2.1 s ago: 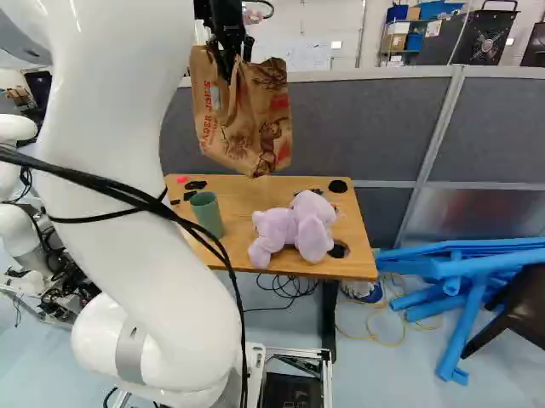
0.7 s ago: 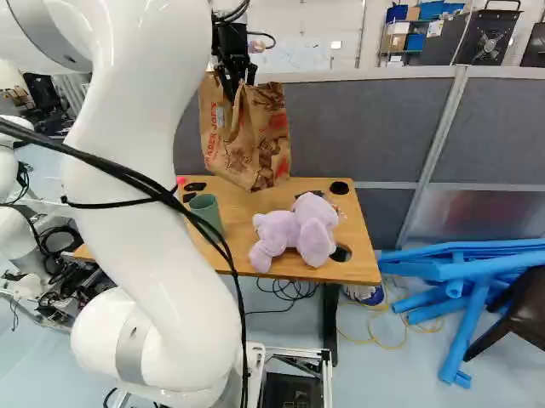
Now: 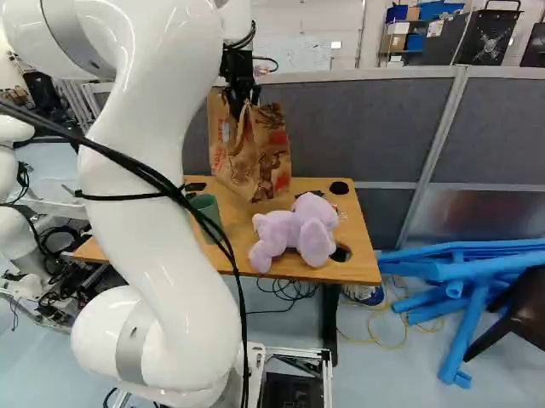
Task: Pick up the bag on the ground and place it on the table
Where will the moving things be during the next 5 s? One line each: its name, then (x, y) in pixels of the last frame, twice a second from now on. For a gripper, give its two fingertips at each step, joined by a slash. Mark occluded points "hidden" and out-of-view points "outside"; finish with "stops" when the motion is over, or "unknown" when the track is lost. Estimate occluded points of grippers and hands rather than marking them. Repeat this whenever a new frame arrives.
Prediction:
brown paper bag: (250, 148) (254, 158) (255, 161) (256, 165) (256, 169) (255, 173) (255, 173) (255, 173) (255, 173) (256, 171) (257, 166)
black gripper with orange fingertips: (239, 126)/(244, 123) (244, 137)/(249, 134) (246, 141)/(251, 138) (247, 144)/(254, 141) (241, 146)/(264, 140) (235, 145)/(271, 138) (233, 136)/(269, 127) (231, 126)/(268, 116) (231, 122)/(268, 110) stops

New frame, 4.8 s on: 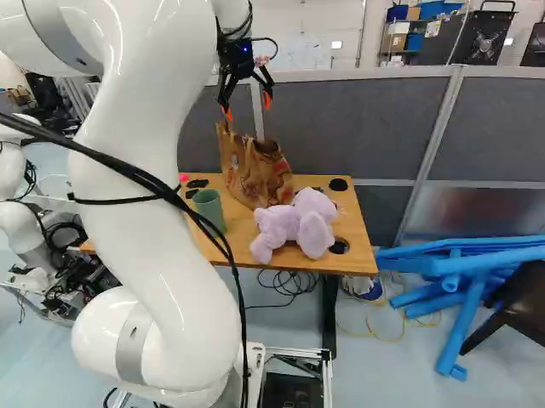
brown paper bag: (256, 169) (259, 161) (262, 155) (264, 151) (266, 147) stops
black gripper with orange fingertips: (231, 121)/(267, 109) (231, 121)/(267, 109) (231, 121)/(267, 109) (231, 121)/(267, 109) (232, 121)/(267, 109) (232, 121)/(267, 109) (232, 121)/(268, 109) (233, 125)/(269, 112) (235, 132)/(271, 118) (237, 140)/(274, 125) (238, 151)/(277, 135)

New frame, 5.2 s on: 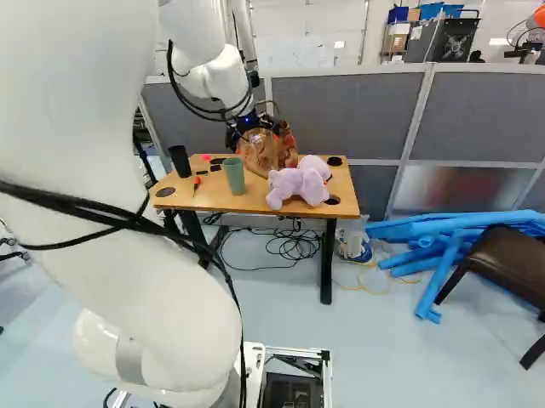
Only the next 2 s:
black gripper with orange fingertips: (238, 156)/(278, 139) (238, 167)/(278, 151) (235, 181)/(276, 166) (232, 195)/(274, 180) (229, 208)/(272, 195)

